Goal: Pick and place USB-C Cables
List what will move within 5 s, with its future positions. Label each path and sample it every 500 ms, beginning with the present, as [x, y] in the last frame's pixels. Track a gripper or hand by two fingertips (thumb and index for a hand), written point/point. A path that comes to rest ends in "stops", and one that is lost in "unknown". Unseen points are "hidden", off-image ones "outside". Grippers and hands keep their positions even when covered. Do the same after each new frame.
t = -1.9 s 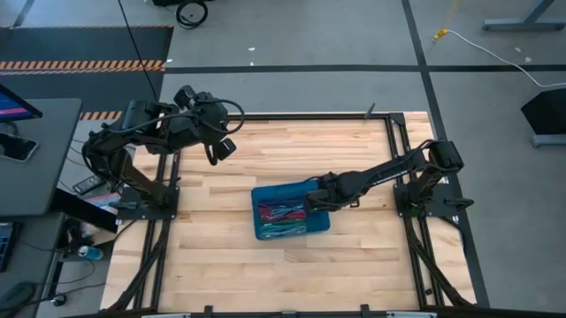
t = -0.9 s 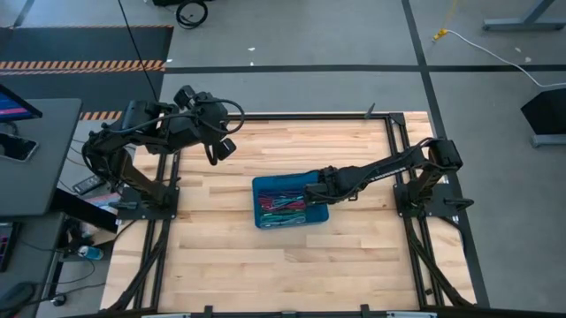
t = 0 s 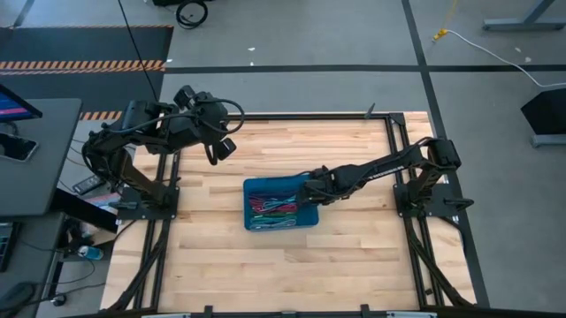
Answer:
robot's left gripper: [223, 110]/[230, 119] [223, 110]/[230, 119] [223, 110]/[230, 119] [224, 111]/[231, 120] [224, 112]/[231, 121] [227, 118]/[232, 128] [218, 126]/[223, 137] [201, 153]/[204, 164] [206, 168]/[207, 178] [209, 174]/[210, 184] [216, 184]/[216, 193]
robot's right gripper: [312, 199]/[317, 199] [313, 191]/[318, 189] [307, 163]/[308, 162] [294, 170]/[294, 170] [307, 178]/[307, 178] [312, 148]/[312, 148] [369, 118]/[369, 118] [400, 117]/[400, 116] [410, 137]/[410, 136] [428, 163]/[428, 163] [397, 161]/[397, 161]

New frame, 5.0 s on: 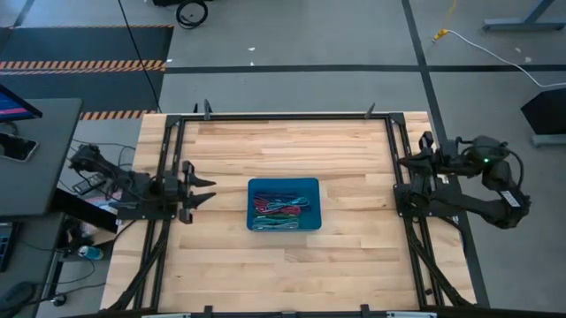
robot's left gripper: [216, 184]/[216, 193] [218, 184]/[218, 193] [218, 184]/[218, 193] [217, 179]/[218, 188] [219, 171]/[221, 179] [224, 175]/[225, 183] [225, 174]/[225, 182] [224, 172]/[225, 179] stops
robot's right gripper: [397, 161]/[397, 161] [390, 157]/[390, 157] [363, 162]/[363, 162] [354, 173]/[354, 173] [353, 180]/[353, 179] stops

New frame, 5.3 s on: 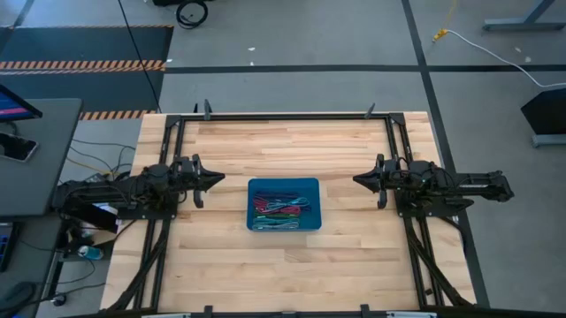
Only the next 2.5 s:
human hand: outside outside outside [2, 316]/[19, 300] [0, 310]/[4, 293] [0, 310]/[4, 293]

